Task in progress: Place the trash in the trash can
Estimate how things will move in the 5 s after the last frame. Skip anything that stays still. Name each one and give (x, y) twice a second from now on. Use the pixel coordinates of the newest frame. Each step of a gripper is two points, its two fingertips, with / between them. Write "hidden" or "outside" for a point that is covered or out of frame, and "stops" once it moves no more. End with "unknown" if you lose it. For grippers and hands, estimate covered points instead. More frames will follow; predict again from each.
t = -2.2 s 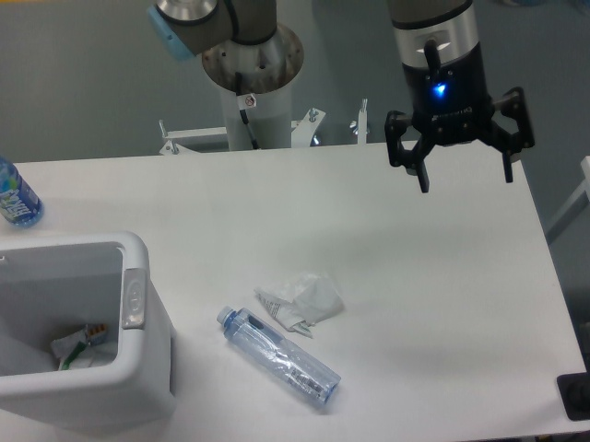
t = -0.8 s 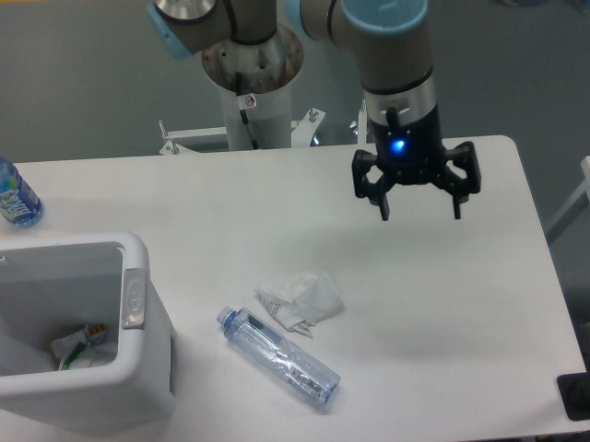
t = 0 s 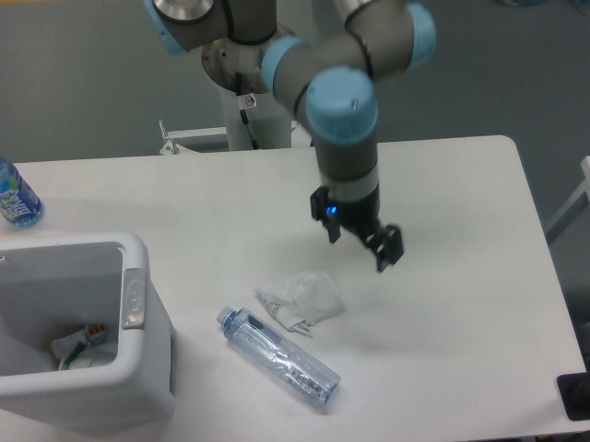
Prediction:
crumpled clear plastic wrapper: (301, 303) (301, 303) (301, 303) (301, 303) (301, 299) (301, 295) (286, 308) (189, 290) (65, 288) (61, 315) (88, 333)
gripper: (381, 265)/(337, 238) (352, 295)/(319, 261) (340, 305)/(310, 271) (342, 302)/(321, 282) (332, 291)/(332, 291) (341, 278)/(341, 278) (320, 282)/(320, 282) (228, 265)/(228, 265) (84, 260)/(84, 260) (97, 277)/(38, 256) (141, 277)/(64, 258)

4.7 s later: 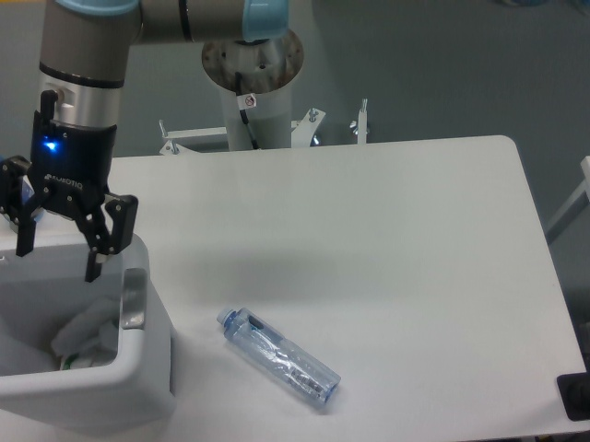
clear empty plastic bottle: (280, 357) (280, 357) (280, 357) (280, 357) (280, 357) (280, 357) (280, 357) (280, 357) (281, 356) (286, 342) (289, 333)
gripper: (99, 276)/(29, 250) (230, 278)/(150, 274) (345, 300)/(287, 321) (351, 346)/(303, 370) (350, 361)/(306, 387) (358, 365)/(318, 395) (341, 375)/(300, 404) (348, 372)/(307, 402) (345, 372)/(305, 402) (336, 377)/(307, 398) (333, 376)/(307, 394)

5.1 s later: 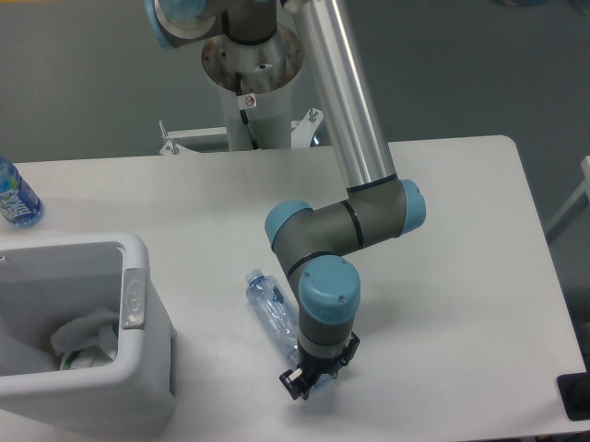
clear empty plastic bottle: (289, 332) (292, 327) (321, 321) (309, 308) (236, 278) (131, 278) (61, 297) (47, 318) (71, 337) (66, 353) (66, 353)
gripper: (332, 375)/(307, 393) (336, 372)/(310, 391) (375, 361)/(346, 381) (380, 349)/(337, 363) (279, 308)/(220, 309) (154, 322)/(86, 313) (71, 338)/(6, 323) (40, 361)/outside (62, 364)/outside (238, 360)/(141, 355) (397, 279)/(320, 297)

